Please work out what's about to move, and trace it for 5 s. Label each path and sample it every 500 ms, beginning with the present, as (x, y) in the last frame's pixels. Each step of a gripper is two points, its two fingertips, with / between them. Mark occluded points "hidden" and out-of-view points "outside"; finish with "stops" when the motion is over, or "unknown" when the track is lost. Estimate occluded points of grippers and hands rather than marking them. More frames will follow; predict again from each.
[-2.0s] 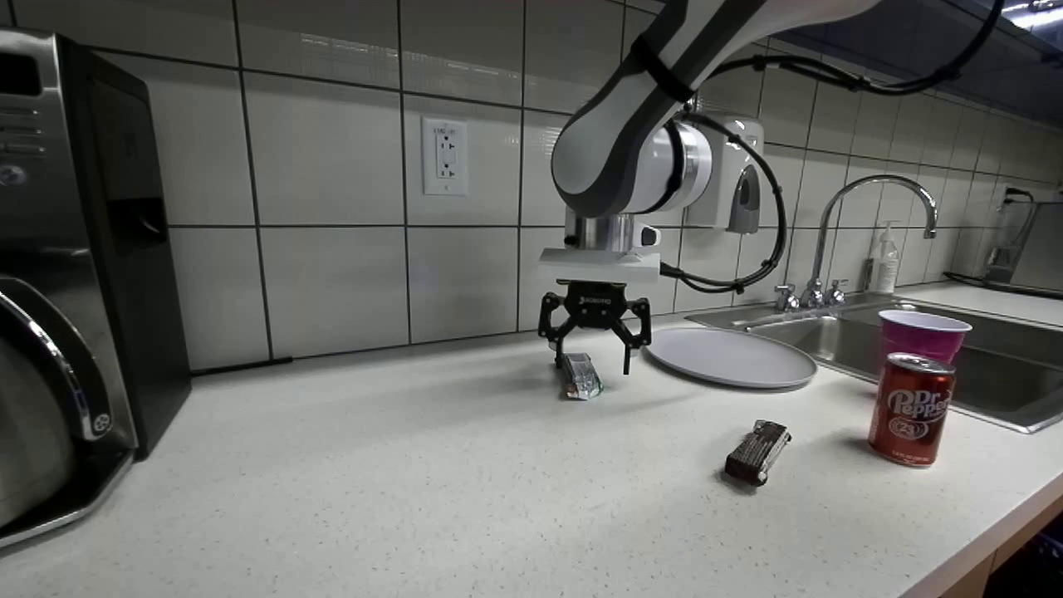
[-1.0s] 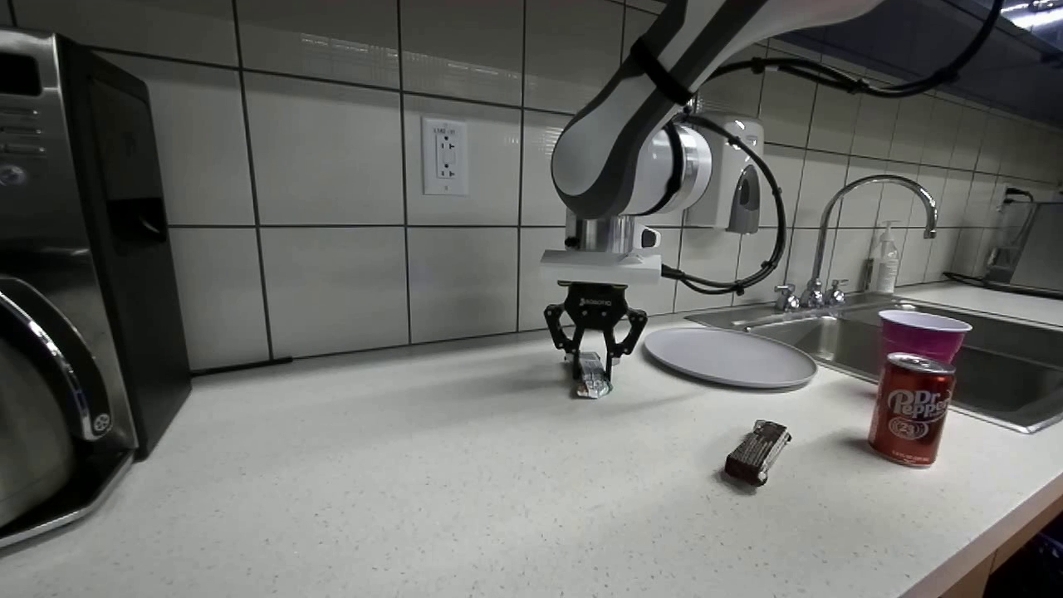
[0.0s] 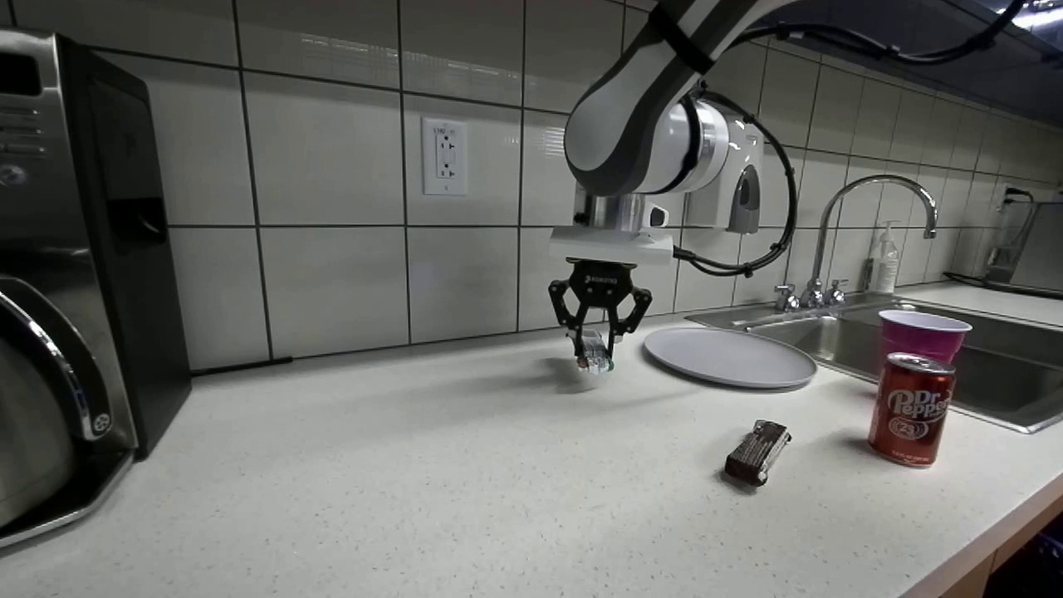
silver and green snack bar: (593, 350) (615, 345) (635, 342) (656, 338) (678, 329) (706, 332) (726, 338) (726, 347) (726, 355) stops
gripper: (607, 358)/(579, 355) (631, 351)/(603, 349) (649, 348)/(622, 345) (669, 345)/(642, 341) (690, 336)/(662, 331) (719, 337)/(691, 331) (739, 345)/(712, 338) (749, 349)/(722, 342) (758, 352)/(718, 342) (762, 347)/(702, 331) (733, 342)/(673, 327)

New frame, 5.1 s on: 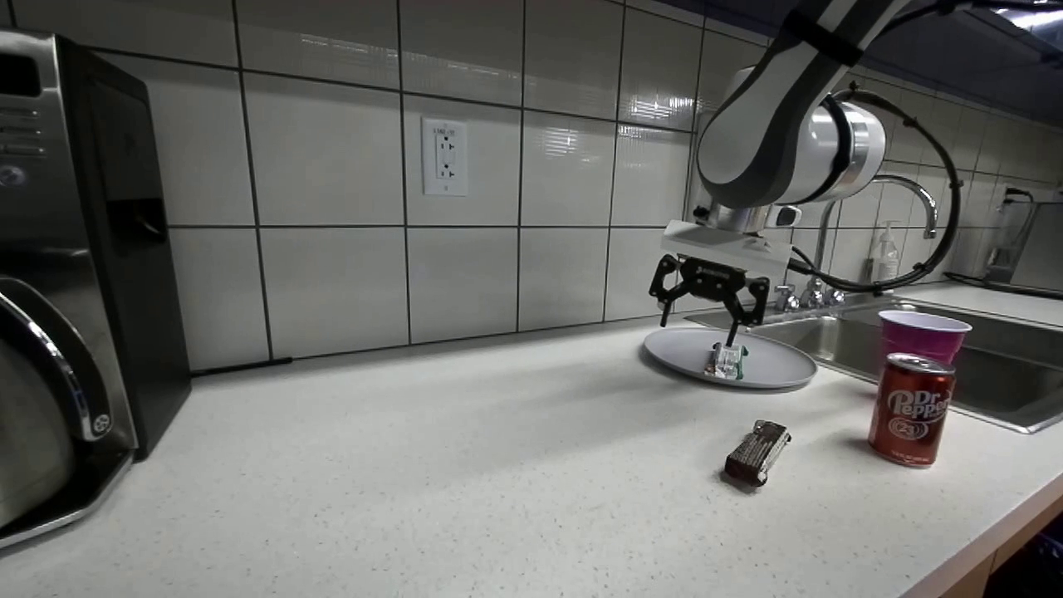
gripper: (726, 342)/(666, 327) (727, 345)/(662, 329) (740, 343)/(669, 328) (750, 369)/(676, 353) (759, 383)/(684, 366) (788, 403)/(711, 385) (783, 429)/(707, 401) (778, 449)/(702, 413) (787, 463)/(709, 425) (772, 463)/(725, 439) (754, 455)/(739, 448)

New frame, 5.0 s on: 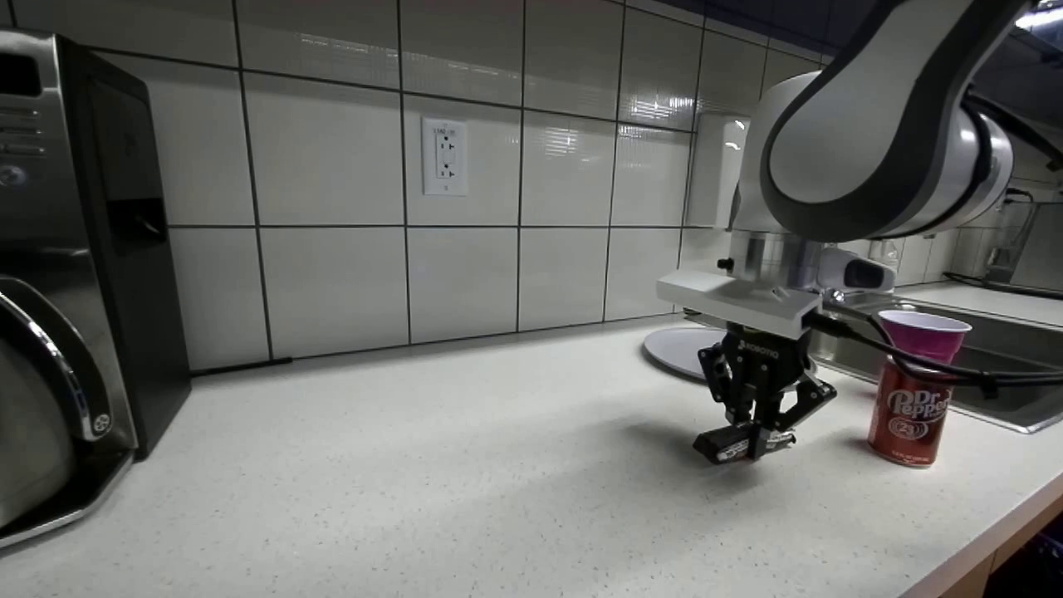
dark brown snack bar: (744, 440) (734, 416) (741, 381) (752, 349) (751, 332) (740, 330) (733, 327) (723, 326) (711, 327) (695, 334) (689, 339)
gripper: (754, 455)/(739, 448) (744, 430)/(729, 423) (753, 394)/(739, 389) (764, 358)/(751, 355) (761, 339)/(749, 337) (750, 336)/(739, 335) (743, 331)/(733, 330) (734, 326)/(725, 325) (718, 331)/(709, 330) (702, 337)/(691, 336) (713, 333)/(674, 329)

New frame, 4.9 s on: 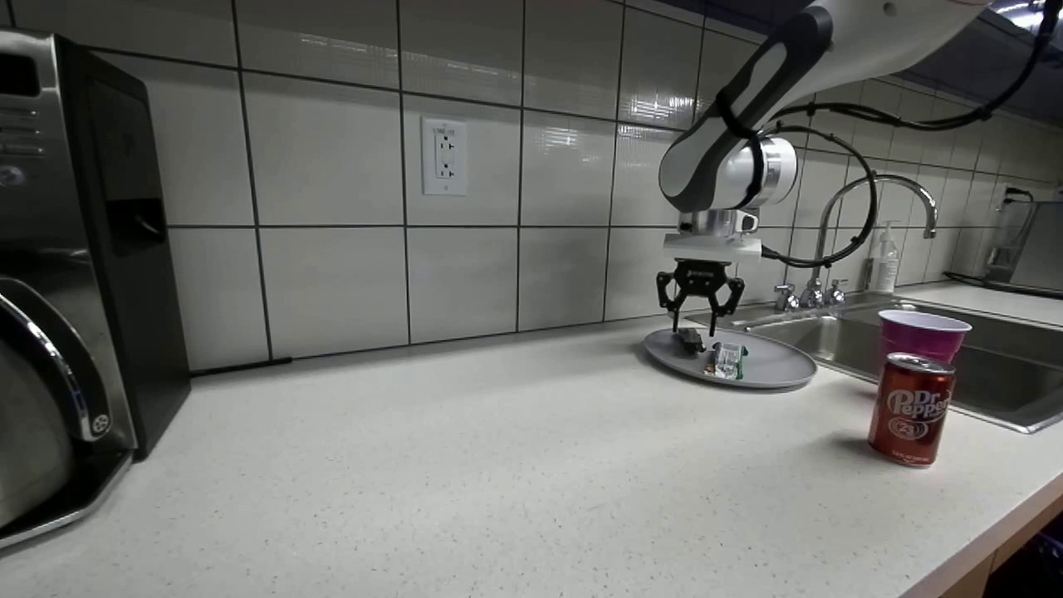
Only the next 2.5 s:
gripper: (710, 335)/(678, 332) (715, 327)/(663, 322) (707, 322)/(655, 318) (716, 328)/(657, 323) (734, 336)/(668, 331) (756, 342)/(683, 339)

